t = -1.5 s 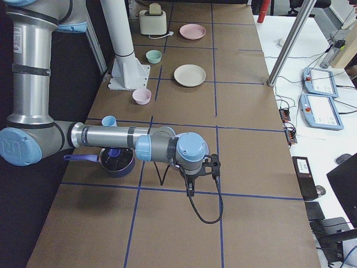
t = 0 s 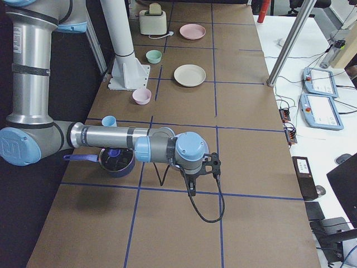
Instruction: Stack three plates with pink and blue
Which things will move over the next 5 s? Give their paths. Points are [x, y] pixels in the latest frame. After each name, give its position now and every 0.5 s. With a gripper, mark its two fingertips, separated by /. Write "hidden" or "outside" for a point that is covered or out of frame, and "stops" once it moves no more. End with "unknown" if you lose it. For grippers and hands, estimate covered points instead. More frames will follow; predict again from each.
pink plate: [192, 31] [192, 31] [192, 31] [192, 31] [192, 31] [192, 31] [197, 30] [203, 29] [207, 31] [203, 51] [198, 59]
robot's left gripper: outside outside/[200, 1] [198, 11]/[199, 15] [195, 20]/[196, 24] [193, 23]/[194, 27] [193, 25]/[193, 27] [193, 21]/[193, 21] [199, 14]/[199, 15] [202, 24]/[203, 24] [195, 46]/[195, 46] [183, 59]/[184, 59]
robot's right gripper: [190, 170]/[191, 190] [191, 169]/[192, 190] [192, 169]/[193, 190] [192, 169]/[193, 189] [192, 169]/[193, 189] [192, 168]/[193, 189] [195, 165]/[197, 186] [196, 165]/[198, 185] [200, 157]/[200, 176] [200, 151]/[199, 169] [199, 148]/[198, 166]

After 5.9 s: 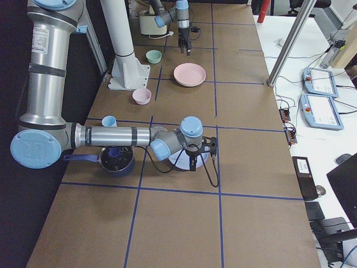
blue plate: [188, 151] [188, 151] [188, 151] [188, 151] [189, 149] [190, 145] [192, 142] [203, 119] [208, 95] [211, 72] [201, 70]
robot's left gripper: [182, 54]/[188, 56] [183, 48]/[188, 51] [186, 45]/[191, 48] [187, 45]/[192, 47] [187, 45]/[192, 47] [187, 44]/[192, 47] [189, 43]/[194, 45] [193, 37]/[196, 41] [200, 26]/[200, 31] [204, 15]/[203, 20] [206, 11]/[205, 16]
robot's right gripper: [195, 151]/[194, 168] [188, 159]/[187, 175] [186, 162]/[185, 177] [185, 162]/[184, 175] [184, 168]/[184, 173] [186, 166]/[186, 168] [190, 156]/[190, 157] [202, 129]/[202, 130] [210, 106]/[210, 107] [207, 86]/[206, 86] [195, 78]/[194, 79]

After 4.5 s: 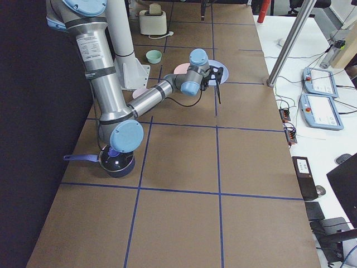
blue plate: [211, 73] [202, 71] [192, 69] [191, 71] stops
robot's left gripper: [203, 16]/[203, 21] [206, 11]/[205, 16] [206, 9]/[204, 14] [205, 6]/[203, 11] [205, 4]/[203, 8] outside/[202, 5] outside stops
robot's right gripper: [207, 87]/[207, 87] [195, 79]/[195, 79] [190, 79]/[189, 79] [187, 78]/[187, 78] [188, 74]/[187, 80] [194, 74]/[191, 85] [203, 88]/[204, 100] [207, 120]/[211, 136] [199, 156]/[202, 175] [193, 169]/[194, 189] [194, 173]/[196, 193]

